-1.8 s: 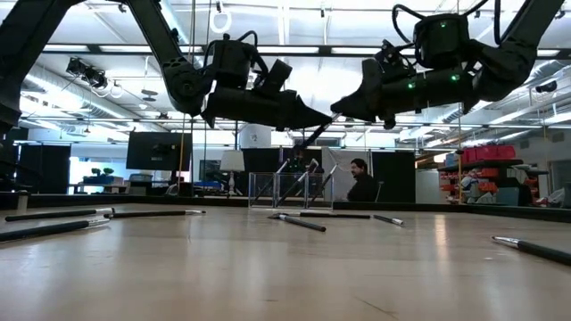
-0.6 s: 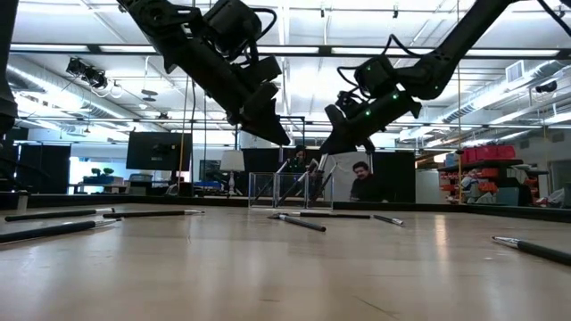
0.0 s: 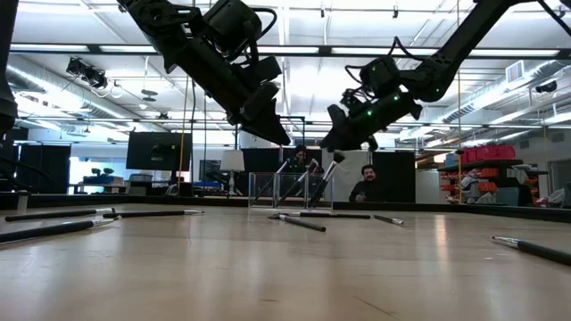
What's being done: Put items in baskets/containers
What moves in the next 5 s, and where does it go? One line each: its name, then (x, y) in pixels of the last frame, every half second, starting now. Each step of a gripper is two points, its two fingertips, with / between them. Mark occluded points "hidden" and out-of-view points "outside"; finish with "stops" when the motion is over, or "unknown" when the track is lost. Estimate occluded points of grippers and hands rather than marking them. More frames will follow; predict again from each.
thin black makeup brush: (153, 214) (153, 214) (153, 214) (153, 214) (153, 213) (152, 213) (155, 207) (171, 183) (186, 158) (250, 93) (256, 84)
robot's left gripper: (283, 142)/(288, 142) (283, 142)/(289, 142) (284, 141)/(290, 141) (232, 148)/(235, 151) (162, 201)/(165, 204) (141, 215)/(146, 217) (147, 215)/(150, 217) (149, 220)/(149, 221) (190, 175)/(190, 174) (249, 91)/(249, 91) (255, 82)/(255, 81)
robot's right gripper: (320, 146)/(327, 150) (341, 147)/(343, 148) (334, 142)/(335, 142) (307, 134)/(307, 134) (317, 135)/(317, 135) (314, 124)/(314, 124) (313, 121)/(313, 121) (314, 126)/(314, 126) (322, 146)/(322, 147) (288, 121)/(287, 129) (272, 77)/(270, 85)

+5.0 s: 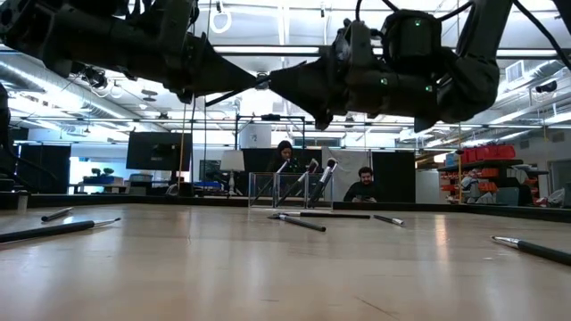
thin black makeup brush: (256, 84) (256, 82) (257, 85) (257, 89) (266, 105) (286, 140) (293, 163) (295, 176) (299, 180) stops
robot's left gripper: (255, 82)/(255, 81) (255, 82)/(255, 81) (255, 82)/(255, 82) (254, 85)/(255, 84) (242, 118)/(247, 114) (241, 125)/(247, 120) stops
robot's right gripper: (272, 77)/(270, 85) (271, 77)/(271, 78) (273, 65)/(271, 73) (272, 68)/(272, 70) (290, 89)/(290, 90) (296, 127)/(296, 127) (289, 154)/(290, 155) (292, 157)/(294, 159) (300, 136)/(305, 138) (313, 155)/(313, 155) (303, 138)/(303, 137)

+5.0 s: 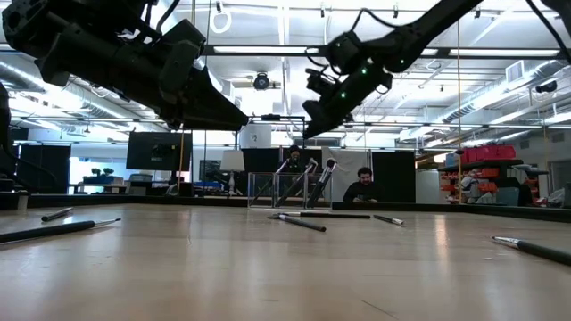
black brush with silver ferrule: (58, 215) (58, 215) (58, 215) (59, 215) (80, 215) (107, 218) (127, 219) (147, 218) (166, 217) (194, 211) (214, 188)
robot's left gripper: (241, 127)/(247, 121) (220, 149)/(227, 142) (72, 170)/(78, 170) (38, 209)/(69, 206) (107, 206)/(116, 204) (137, 208)/(141, 208) (159, 205)/(165, 205) (160, 229)/(163, 233) (186, 234)/(186, 234) (224, 217)/(225, 217) (261, 158)/(261, 157)
robot's right gripper: (303, 138)/(303, 137) (286, 157)/(286, 157) (289, 160)/(289, 160) (284, 154)/(284, 154) (283, 153)/(283, 153) (283, 153)/(283, 153) (281, 150)/(282, 150) (281, 150)/(281, 150) (281, 150)/(282, 150) (280, 151)/(280, 151) (300, 166)/(298, 168)

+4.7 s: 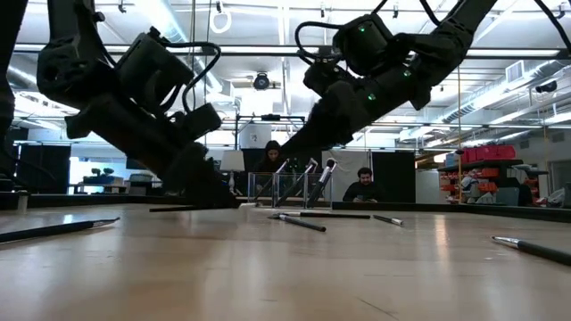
black brush with silver ferrule: (206, 208) (220, 174) (233, 141) (249, 114) (270, 112) (277, 131) (269, 167) (270, 176) stops
robot's left gripper: (236, 207)/(237, 207) (274, 112)/(275, 111) (277, 101)/(277, 99) (277, 101)/(277, 99) (265, 124)/(268, 114) (215, 167)/(223, 165) (215, 170)/(222, 167) (216, 169)/(223, 166) (216, 169)/(223, 166) (160, 148)/(160, 146) outside
robot's right gripper: (282, 153)/(282, 154) (296, 137)/(294, 141) (290, 95)/(287, 101) (287, 94)/(286, 95) (298, 115)/(298, 115) (289, 109)/(289, 109) (279, 146)/(279, 146) (281, 146)/(282, 147) (278, 136)/(282, 137) (261, 116)/(262, 118) (267, 106)/(267, 107)

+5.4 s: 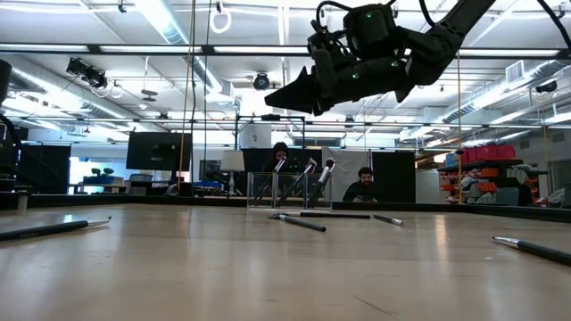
fine-tipped black makeup brush: hidden hidden (18, 217) (37, 218) (37, 218) (36, 218) (34, 218) (35, 218) (36, 218) (64, 216) (79, 215)
robot's left gripper: outside outside (78, 196)/(78, 196) (164, 185)/(164, 185) (59, 202)/(42, 199) (30, 199)/(11, 194) (40, 183)/(36, 182) (28, 223)/(17, 231) (18, 229)/(18, 229) (117, 193)/(117, 193) (126, 184)/(127, 186)
robot's right gripper: (266, 100)/(267, 102) (267, 102)/(267, 104) (267, 104)/(268, 106) (270, 114)/(270, 115) (269, 111)/(269, 112) (268, 109)/(269, 110) (268, 106)/(268, 107) (268, 106)/(269, 108) (268, 107)/(269, 109) (272, 121)/(272, 123) (266, 149)/(267, 150)

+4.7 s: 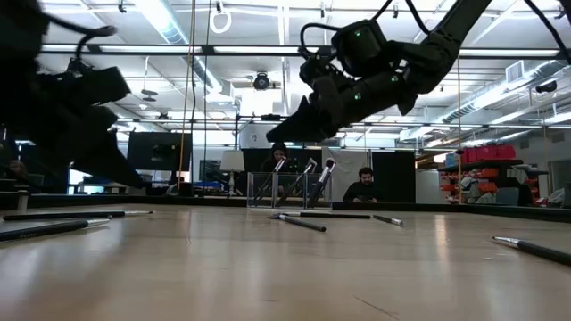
fine-tipped black makeup brush: (79, 215) (79, 215) (79, 215) (88, 215) (122, 168) (177, 114) (210, 93) (225, 94) (303, 120) (314, 177) (321, 210)
robot's left gripper: (140, 184)/(140, 184) (110, 196)/(110, 203) (88, 225)/(91, 228) (103, 224)/(104, 224) (147, 169)/(148, 169) (218, 90)/(218, 89) (231, 84)/(232, 83) (230, 96)/(232, 90) (220, 130)/(227, 121) stops
robot's right gripper: (269, 137)/(269, 138) (263, 141)/(264, 142) (262, 139)/(263, 140) (266, 140)/(266, 141) (267, 147)/(267, 149) (237, 102)/(234, 115) (241, 68)/(238, 79) (253, 77)/(253, 78) (307, 107)/(307, 107) (321, 125)/(321, 125) (350, 162)/(350, 163)

